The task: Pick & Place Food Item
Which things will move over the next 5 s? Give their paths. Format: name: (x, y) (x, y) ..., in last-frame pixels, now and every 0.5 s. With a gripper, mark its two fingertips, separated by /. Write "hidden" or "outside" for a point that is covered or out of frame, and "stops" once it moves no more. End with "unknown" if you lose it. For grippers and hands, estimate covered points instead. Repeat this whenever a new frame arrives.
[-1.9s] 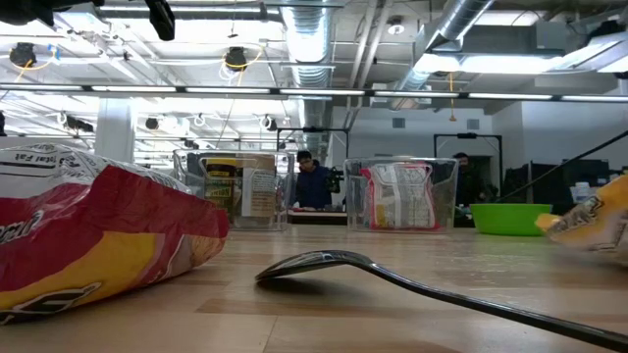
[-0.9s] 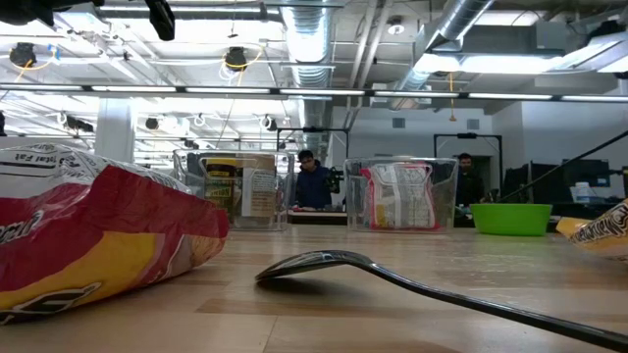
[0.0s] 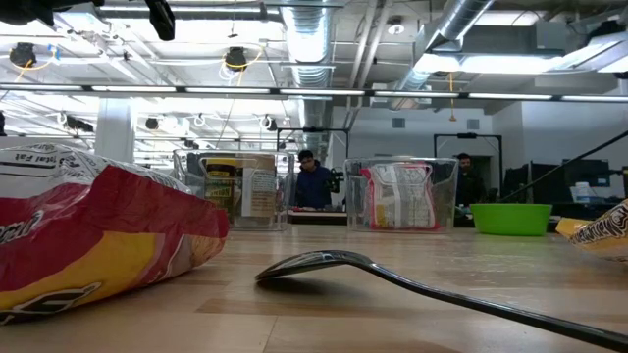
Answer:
yellow ramen packet: (625, 229) (623, 227) (624, 224) (626, 221) (626, 221) (626, 236) (620, 174) (552, 98) (484, 56) (438, 59) (393, 63)
robot's right gripper: outside outside outside outside outside outside outside outside outside (419, 12)/(419, 12) (380, 58)/(380, 58)

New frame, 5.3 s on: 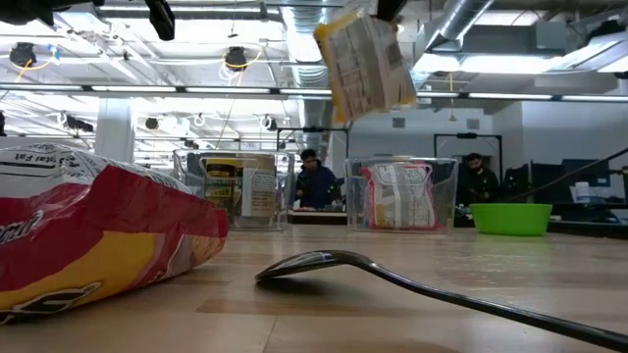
yellow ramen packet: (365, 66) (388, 96) (372, 135) (394, 155) (395, 175) (398, 179) (401, 183) (403, 191) (405, 195) stops
robot's right gripper: (381, 29)/(381, 29) (398, 60)/(398, 60) (392, 103)/(392, 103) (403, 117)/(403, 117) (404, 135)/(404, 135) (405, 140)/(405, 140) (406, 152)/(406, 152) (413, 160)/(413, 160) (412, 160)/(415, 160) (408, 148)/(411, 147) (394, 131)/(398, 129)

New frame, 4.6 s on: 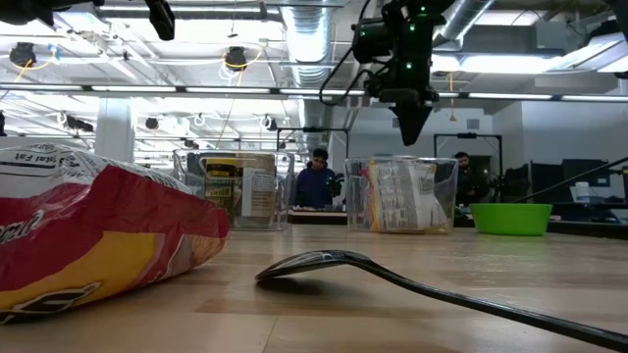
robot's right gripper: (406, 144)/(410, 143) (389, 129)/(392, 128) (350, 115)/(350, 115) (310, 75)/(310, 75) (310, 75)/(310, 75) (327, 116)/(327, 116) (347, 64)/(347, 64) (437, 42)/(437, 42) (510, 100)/(510, 100) (509, 98)/(509, 98) (503, 98)/(503, 98)

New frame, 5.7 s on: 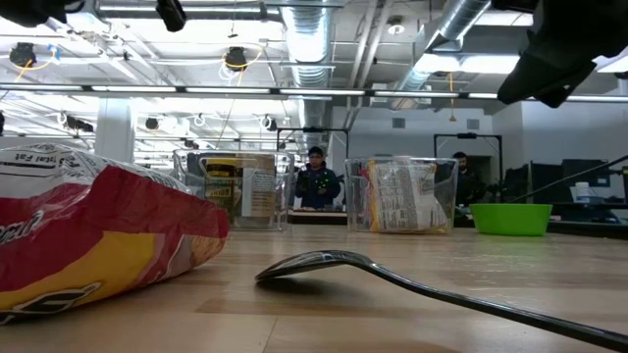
robot's left gripper: outside outside outside outside outside (11, 118)/(11, 118) outside (19, 12)/(19, 12) (22, 92)/(22, 92) outside outside

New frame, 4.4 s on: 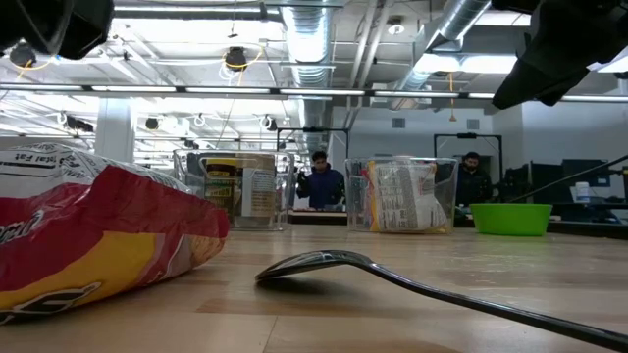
red ramen packet: (88, 228) (88, 228) (88, 228) (89, 227) (87, 230) (86, 230) (86, 230) (87, 229) (88, 226) (95, 223) (113, 227)
robot's left gripper: outside outside outside/(5, 180) outside/(19, 204) outside/(5, 213) outside outside outside outside outside (65, 190)/(65, 190)

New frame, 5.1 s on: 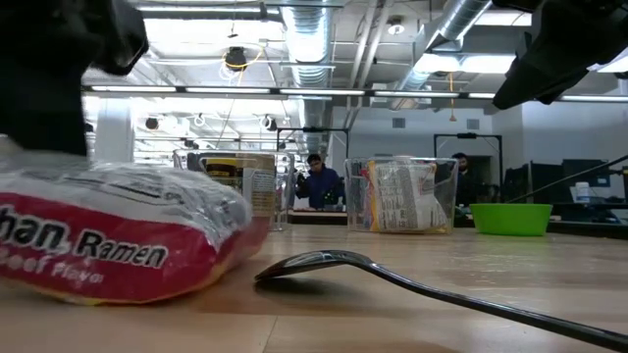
red ramen packet: (118, 228) (175, 134) (228, 20) (162, 185) (149, 219) stops
robot's left gripper: (82, 177)/(82, 177) (181, 50)/(181, 50) outside outside outside (186, 57)/(186, 57) (159, 97)/(159, 97) (188, 6)/(188, 6) (163, 130)/(163, 130) (94, 172)/(94, 172) (89, 172)/(88, 172)
robot's right gripper: (499, 105)/(499, 105) (499, 106)/(499, 106) (497, 106)/(497, 106) (481, 102)/(481, 102) stops

